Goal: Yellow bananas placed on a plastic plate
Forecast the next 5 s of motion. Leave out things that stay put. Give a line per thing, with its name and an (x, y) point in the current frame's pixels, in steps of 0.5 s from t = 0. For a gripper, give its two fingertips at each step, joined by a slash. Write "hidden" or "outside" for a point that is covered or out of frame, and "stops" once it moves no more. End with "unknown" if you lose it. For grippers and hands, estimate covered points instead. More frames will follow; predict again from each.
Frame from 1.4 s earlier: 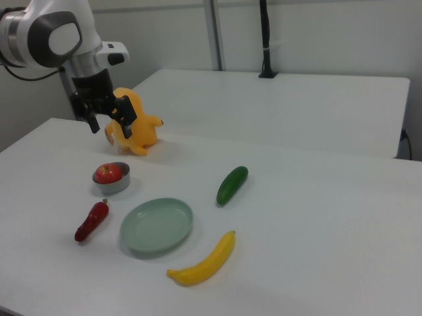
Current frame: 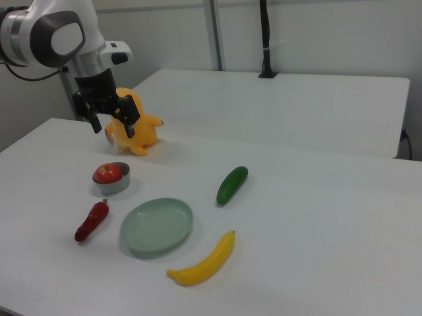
yellow banana: (206, 264) (206, 264) (206, 264) (206, 264) (206, 264) (208, 264) (209, 265) (211, 266) (205, 243) (170, 213) (136, 192)
gripper: (131, 136)/(100, 132) (133, 140)/(99, 139) (151, 156)/(117, 151) (178, 191)/(145, 181) (219, 231)/(189, 219) (240, 258)/(210, 245) (236, 267)/(213, 257) (230, 265)/(220, 260) (227, 243)/(217, 239) (192, 198)/(182, 194) (150, 189)/(141, 185)

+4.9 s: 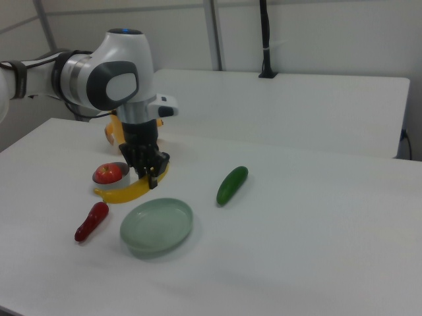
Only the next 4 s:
yellow banana: (135, 188) (137, 207) (147, 218) (155, 223) stops
gripper: (153, 188)/(145, 184) (150, 205)/(143, 201) (164, 219)/(157, 215) (173, 222)/(159, 216) (177, 206)/(154, 196) (164, 154)/(139, 145) (133, 128)/(107, 120) (119, 126)/(91, 120) (131, 126)/(100, 122)

